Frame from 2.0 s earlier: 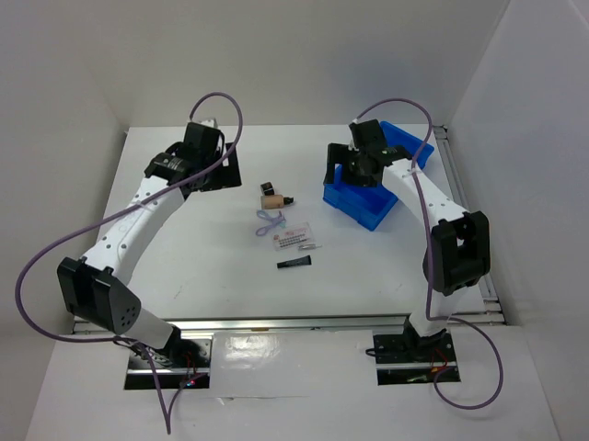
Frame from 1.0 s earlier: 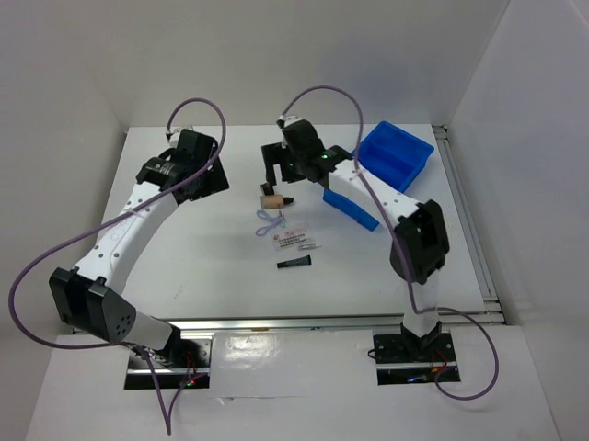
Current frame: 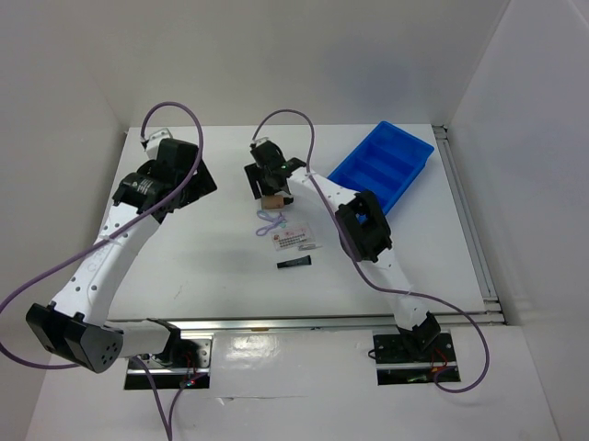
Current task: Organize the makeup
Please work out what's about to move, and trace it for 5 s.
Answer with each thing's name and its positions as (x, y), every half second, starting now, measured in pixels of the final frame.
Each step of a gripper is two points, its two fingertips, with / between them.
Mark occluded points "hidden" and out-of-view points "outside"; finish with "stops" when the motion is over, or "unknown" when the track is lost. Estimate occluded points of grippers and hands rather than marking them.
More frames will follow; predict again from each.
beige foundation bottle: (276, 201) (276, 201) (276, 201) (276, 201) (276, 201) (276, 201) (276, 201) (276, 201) (276, 201) (285, 196) (290, 194)
robot's left gripper: (176, 199)/(207, 185) (175, 199)/(206, 185) (175, 198)/(207, 185) (184, 195)/(215, 183) (190, 196)/(220, 185) (190, 196)/(221, 185) (188, 196)/(219, 185) (184, 195)/(215, 183) (183, 197)/(214, 185) (182, 197)/(213, 186) (177, 198)/(209, 185)
robot's right gripper: (258, 194)/(276, 187) (259, 185)/(268, 182) (290, 136)/(300, 136) (383, 126)/(393, 130) (384, 145)/(393, 149) (377, 149)/(397, 159) (313, 144)/(333, 145) (266, 199)/(290, 187) (264, 204)/(283, 186) (276, 195)/(296, 180) (282, 194)/(290, 189)

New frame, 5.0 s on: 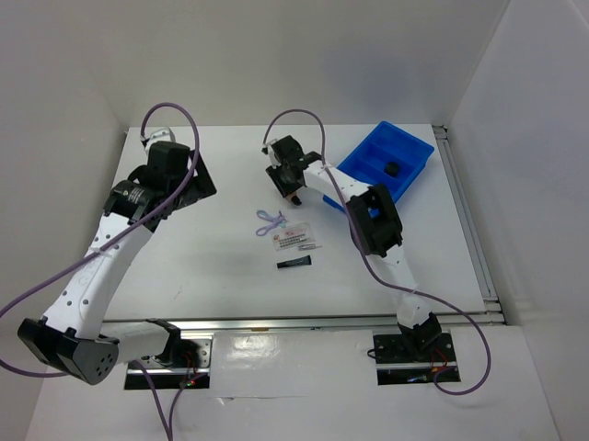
beige foundation bottle: (290, 194) (297, 179) hidden hidden hidden hidden (376, 166) (376, 166) (376, 166) hidden hidden
lilac eyelash curler: (271, 222) (271, 222) (271, 222) (271, 222) (271, 222) (271, 222) (271, 222) (270, 222) (268, 217) (286, 181) (305, 145)
robot's right gripper: (282, 194)/(290, 189) (289, 175)/(298, 170) (383, 137)/(394, 138) (390, 154)/(401, 155) (366, 151)/(390, 151) (345, 139)/(362, 140) (274, 219)/(296, 212) (275, 222)/(288, 218) (277, 216)/(282, 215) (279, 214)/(279, 214) (322, 150)/(322, 150)

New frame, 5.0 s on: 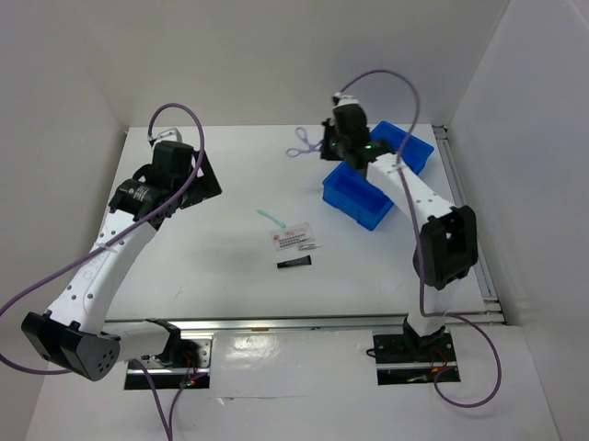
lilac eyelash curler: (306, 143) (358, 158) (371, 170) (372, 181) (372, 184) (372, 184) (372, 184) (372, 184) hidden (372, 184) (372, 184)
robot's right gripper: (323, 149)/(323, 149) (385, 170)/(385, 170) (384, 182)/(384, 182) (374, 171)/(389, 180) (280, 177)/(299, 171) (270, 225)/(286, 214) (272, 218)/(273, 217) (281, 185)/(281, 185) (271, 190)/(278, 187) (269, 214)/(276, 210) (264, 213)/(267, 212)

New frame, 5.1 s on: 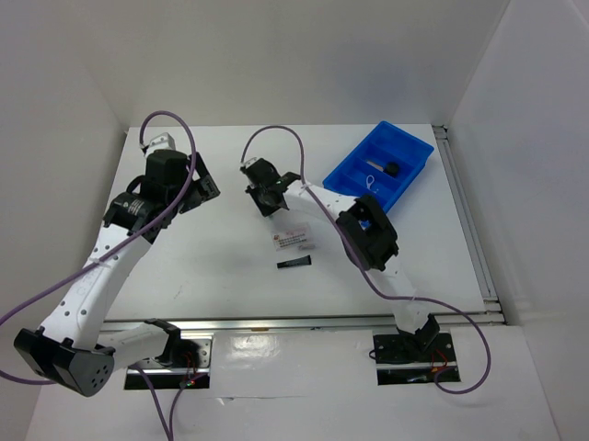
robot's right gripper: (266, 210)/(268, 208) (333, 156)/(336, 156) (373, 174)/(376, 173) (375, 176)/(381, 175) (356, 154)/(372, 152) (299, 254)/(316, 242) (289, 272)/(302, 256) (285, 264)/(295, 252) (288, 263)/(291, 259) (290, 224)/(292, 222) (345, 180)/(348, 179)

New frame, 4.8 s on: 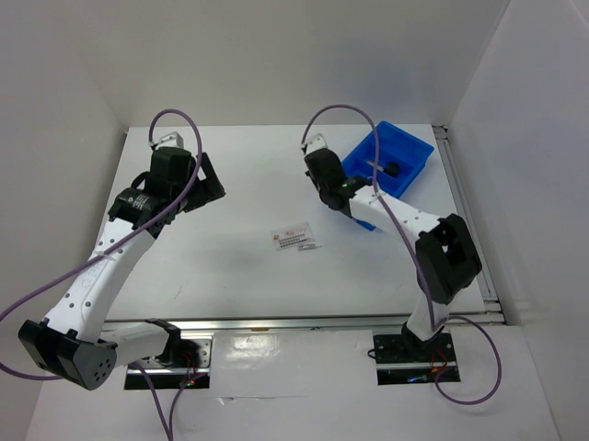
robot's right gripper: (331, 183)/(334, 182) (353, 180)/(356, 179) (347, 177)/(357, 173) (312, 201)/(331, 191) (303, 247)/(324, 233) (297, 258)/(316, 245) (289, 267)/(305, 252) (291, 256)/(291, 256) (320, 219)/(320, 219) (357, 181)/(357, 181) (350, 174)/(361, 170)

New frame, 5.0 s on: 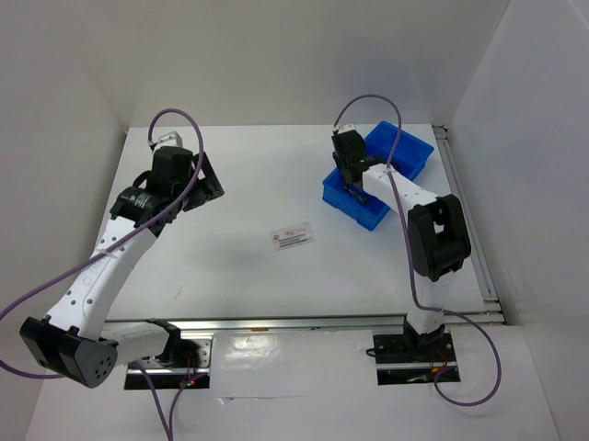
clear false eyelash box: (293, 236) (293, 236) (291, 235) (290, 233) (293, 228) (296, 224) (297, 221) hidden hidden (416, 132) (419, 130)
robot's left gripper: (189, 198)/(219, 186) (189, 199)/(220, 187) (189, 199)/(219, 187) (185, 199)/(216, 187) (183, 195)/(214, 183) (185, 195)/(216, 183) (185, 195)/(216, 183) (185, 187)/(216, 175) (192, 176)/(223, 165) (202, 179)/(233, 170) (205, 182)/(235, 173)
robot's right gripper: (352, 177)/(363, 173) (288, 212)/(311, 199) (288, 253)/(304, 230) (286, 240)/(300, 216) (293, 222)/(310, 204) (295, 221)/(309, 206) (288, 226)/(301, 213) (305, 151)/(324, 140) (391, 112)/(413, 112) (407, 130)/(426, 126) (409, 130)/(427, 125)

